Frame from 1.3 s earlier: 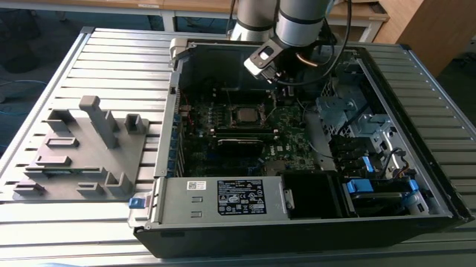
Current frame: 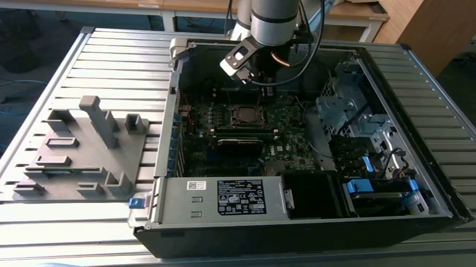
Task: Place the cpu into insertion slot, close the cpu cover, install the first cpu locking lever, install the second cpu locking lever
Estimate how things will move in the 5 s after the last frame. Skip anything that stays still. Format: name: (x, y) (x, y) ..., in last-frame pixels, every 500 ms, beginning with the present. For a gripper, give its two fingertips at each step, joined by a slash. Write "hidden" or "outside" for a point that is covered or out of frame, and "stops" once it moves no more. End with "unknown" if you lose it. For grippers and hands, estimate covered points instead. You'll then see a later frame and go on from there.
metal cpu locking lever: (257, 108) (256, 108) (254, 108) (253, 108) (251, 109) (247, 111) stops
gripper: (264, 105)/(264, 105) (263, 105)/(263, 105) (259, 106)/(259, 105) (259, 106)/(259, 106) (256, 106)/(256, 106) (252, 108)/(252, 108) stops

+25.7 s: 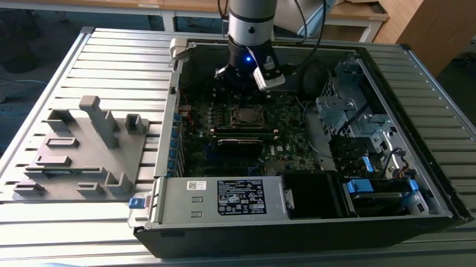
metal cpu locking lever: (241, 111) (241, 109) (241, 107) (241, 106) (237, 105) (233, 105) (228, 105) (228, 105) (228, 104) (224, 104) (221, 104)
gripper: (244, 106)/(244, 106) (244, 104)/(244, 104) (245, 102)/(244, 102) (245, 102)/(244, 102) (241, 102)/(241, 102) (236, 102)/(236, 102) (233, 102)/(232, 102) (232, 102)/(232, 102) (232, 101)/(232, 101) (230, 101)/(229, 101) (226, 101)/(226, 101)

